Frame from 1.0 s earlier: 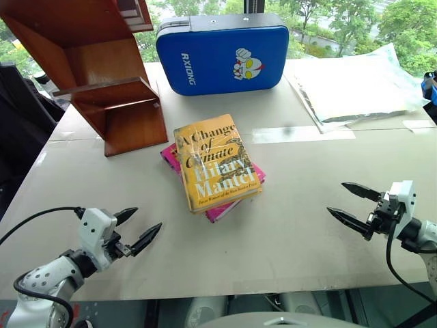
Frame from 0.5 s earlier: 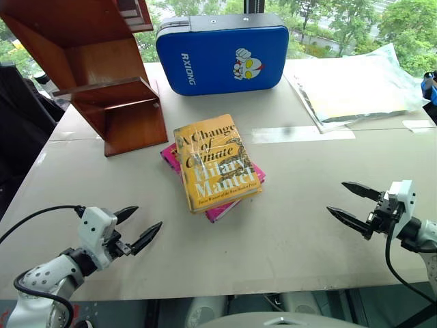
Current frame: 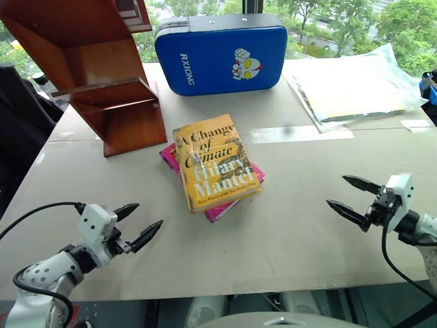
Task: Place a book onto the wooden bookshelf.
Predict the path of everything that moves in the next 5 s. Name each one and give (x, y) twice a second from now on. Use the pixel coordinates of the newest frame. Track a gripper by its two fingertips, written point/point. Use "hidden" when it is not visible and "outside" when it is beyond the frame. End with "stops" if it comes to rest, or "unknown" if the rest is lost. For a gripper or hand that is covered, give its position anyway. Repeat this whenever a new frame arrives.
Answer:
yellow hardcover book: (217, 163) (210, 164) (199, 170) (188, 176) (191, 175) (194, 174) (199, 173) (205, 172) (178, 134) (147, 86) (117, 51)
left gripper: (140, 204)/(163, 219) (124, 177)/(142, 202) (109, 180)/(127, 208) (94, 182)/(111, 214) (126, 193)/(144, 202) (158, 198)/(171, 196) (172, 192)/(183, 188) (187, 186)/(195, 180) (164, 151)/(169, 142) (138, 106)/(139, 93) (113, 73)/(110, 56)
right gripper: (342, 176)/(326, 200) (277, 131)/(263, 141) (245, 137)/(237, 144) (213, 143)/(210, 147) (241, 135)/(239, 141) (276, 143)/(271, 162) (301, 149)/(296, 179) (327, 155)/(321, 195) (323, 131)/(318, 165) (319, 99)/(314, 126) (313, 74)/(308, 95)

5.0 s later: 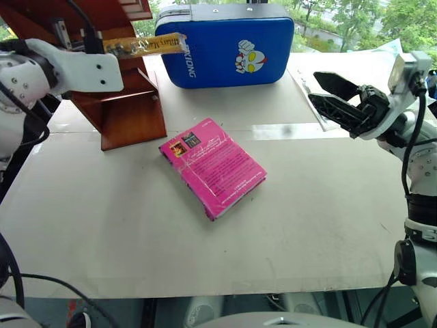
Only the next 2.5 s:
yellow hardcover book: (117, 51) (108, 59) (99, 67) (95, 71) (95, 71) (102, 71)
left gripper: (113, 73)/(110, 56) (107, 78)/(103, 56) (101, 82)/(97, 56) (114, 96)/(112, 73) (154, 120)/(166, 119) (180, 148)/(204, 161)
right gripper: (313, 74)/(308, 95) (314, 75)/(304, 97) (315, 76)/(300, 99) (316, 83)/(300, 106) (322, 101)/(305, 122) (330, 134)/(312, 152)

